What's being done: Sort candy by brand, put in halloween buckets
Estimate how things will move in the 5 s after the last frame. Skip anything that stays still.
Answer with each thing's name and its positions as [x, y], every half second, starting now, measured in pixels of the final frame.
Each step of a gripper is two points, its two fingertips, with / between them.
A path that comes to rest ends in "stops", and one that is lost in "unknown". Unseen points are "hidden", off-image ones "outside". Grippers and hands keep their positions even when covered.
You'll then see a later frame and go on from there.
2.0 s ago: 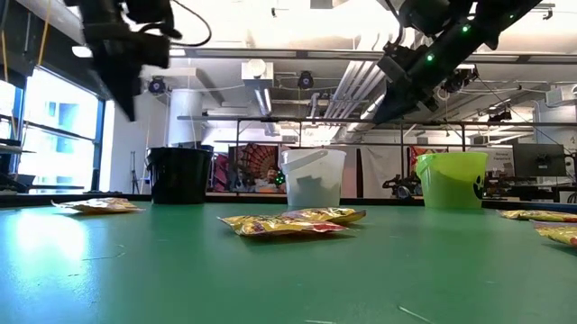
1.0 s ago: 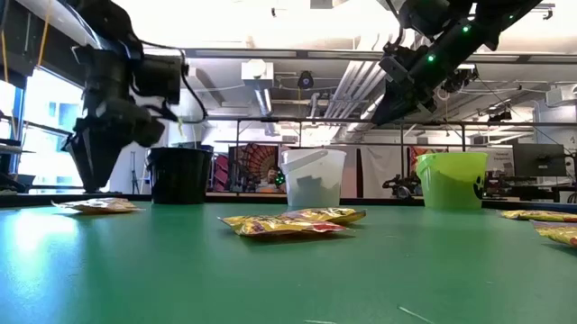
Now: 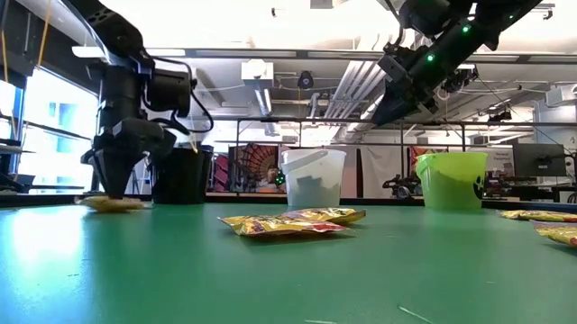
yellow candy packet: [112, 203] [171, 148] [184, 144] [192, 151] hidden hidden hidden hidden hidden hidden hidden
robot's left gripper: [115, 202]/[115, 202] [170, 145]/[170, 145] [196, 117]/[196, 117] [186, 147]/[186, 147] [185, 160]/[185, 160] [184, 159]/[186, 158] [192, 130]/[197, 129] [214, 110]/[218, 107] [222, 106]/[224, 103] [221, 108]/[224, 104] [225, 105]/[227, 101]
robot's right gripper: [372, 123]/[376, 125] [374, 123]/[378, 125] [374, 123]/[378, 124] [374, 122]/[378, 124] [372, 133]/[376, 135] [359, 138]/[364, 140] [371, 144]/[375, 147] [486, 183]/[488, 183] [516, 209]/[513, 208] [512, 219]/[511, 218] [484, 195]/[483, 195]

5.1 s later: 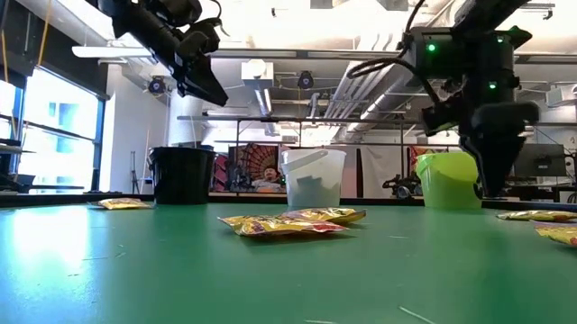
yellow candy packet: [539, 216] [541, 216] [542, 216] [543, 216] [543, 216] [513, 215] [485, 203] [449, 183] [413, 164] [337, 73] [302, 15]
robot's left gripper: [225, 104]/[227, 101] [226, 104]/[228, 100] [223, 106]/[224, 102] [222, 108]/[223, 104] [221, 108]/[223, 104] [221, 108]/[223, 104] [221, 108]/[223, 104] [221, 108]/[223, 104] [228, 99]/[229, 93] [260, 50]/[260, 39] [271, 6]/outside
robot's right gripper: [492, 197]/[491, 197] [511, 222]/[499, 216] [516, 225]/[515, 225] [499, 188]/[499, 188] outside [483, 186]/[483, 187] [485, 211]/[493, 206] [474, 218]/[478, 217] [399, 164]/[400, 164] [308, 50]/[308, 50] [296, 4]/[296, 4]

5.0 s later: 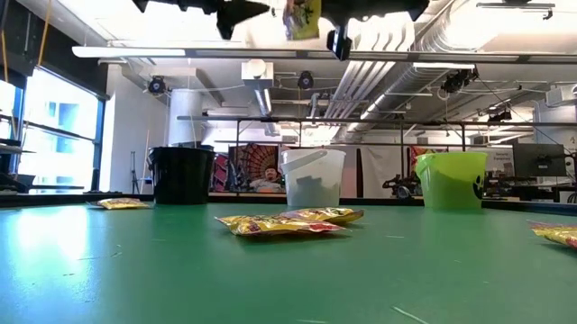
yellow candy packet: [302, 16] [299, 3] hidden [264, 23] [230, 62] [187, 123] [186, 148] hidden hidden hidden hidden
robot's left gripper: [270, 9]/outside outside outside [272, 0]/[272, 0] [223, 56]/[223, 56] [183, 118]/[183, 118] [182, 150]/[183, 151] [185, 134]/[191, 133] [177, 75]/[172, 64] [63, 26]/outside outside
robot's right gripper: [297, 7]/[297, 7] outside outside outside [299, 5]/[299, 23] [299, 12]/[300, 29] [301, 26]/[303, 42] [302, 38]/[305, 53] [308, 50]/[311, 63] [318, 61]/[319, 73] [331, 74]/[330, 84]

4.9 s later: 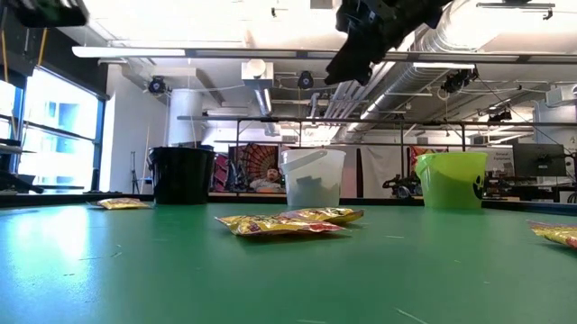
yellow candy packet: hidden hidden hidden hidden hidden hidden [114, 79] [219, 100] [189, 129] [180, 149] [181, 147]
robot's left gripper: outside outside outside outside outside outside [94, 67]/[94, 67] [213, 95]/[213, 95] [176, 127]/[176, 127] [176, 149]/[176, 149] [172, 148]/[172, 148]
robot's right gripper: [328, 72]/[327, 82] [340, 81]/[338, 91] [340, 81]/[338, 91] [340, 82]/[338, 92] [340, 86]/[339, 95] [340, 86]/[338, 94] [336, 83]/[335, 92] [332, 82]/[332, 90] [325, 81]/[328, 90] stops

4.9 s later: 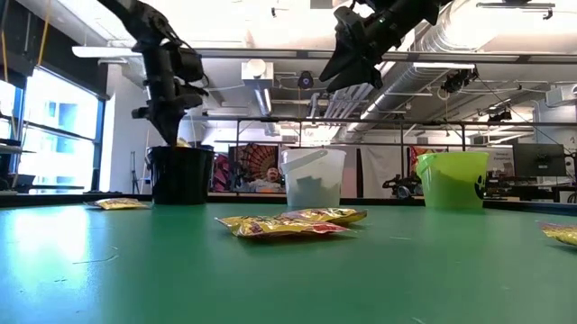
yellow candy packet: [325, 216] [325, 216] [325, 216] [325, 216] [325, 216] [319, 216] [281, 198] [241, 144] [210, 119] [198, 137] [201, 143]
robot's left gripper: [173, 146]/[173, 146] [177, 152]/[178, 152] [211, 109]/[216, 107] [233, 67]/[238, 63] [243, 65]/[247, 59] [207, 61]/[210, 54] [196, 63]/[198, 56] [186, 42]/[188, 36] [181, 31]/[182, 27] stops
robot's right gripper: [321, 81]/[328, 90] [322, 81]/[328, 91] [324, 74]/[327, 81] [352, 97]/[355, 105] [343, 179]/[362, 198] [318, 205]/[338, 221] [302, 195]/[302, 195] [252, 98]/[252, 98] [218, 97]/[218, 97] [210, 127]/[210, 127] [210, 128]/[213, 130]

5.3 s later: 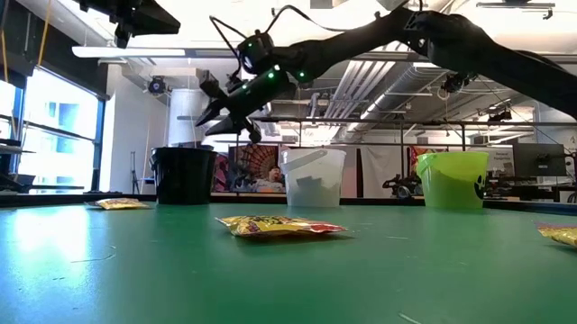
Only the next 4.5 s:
yellow candy packet: hidden hidden hidden hidden hidden hidden hidden hidden [380, 81] [314, 66]
robot's left gripper: [180, 32]/[182, 28] [181, 31]/[182, 27] [181, 30]/[181, 26] [181, 31]/[181, 27] [184, 42]/[185, 38] [183, 52]/[184, 49] [181, 56]/[181, 53] [180, 57]/[181, 54] [188, 69]/[189, 66] [218, 48]/[218, 43]
robot's right gripper: [198, 122]/[206, 130] [199, 141]/[200, 141] [276, 118]/[276, 118] [505, 66]/[505, 66] outside outside outside outside outside [306, 47]/[306, 47]

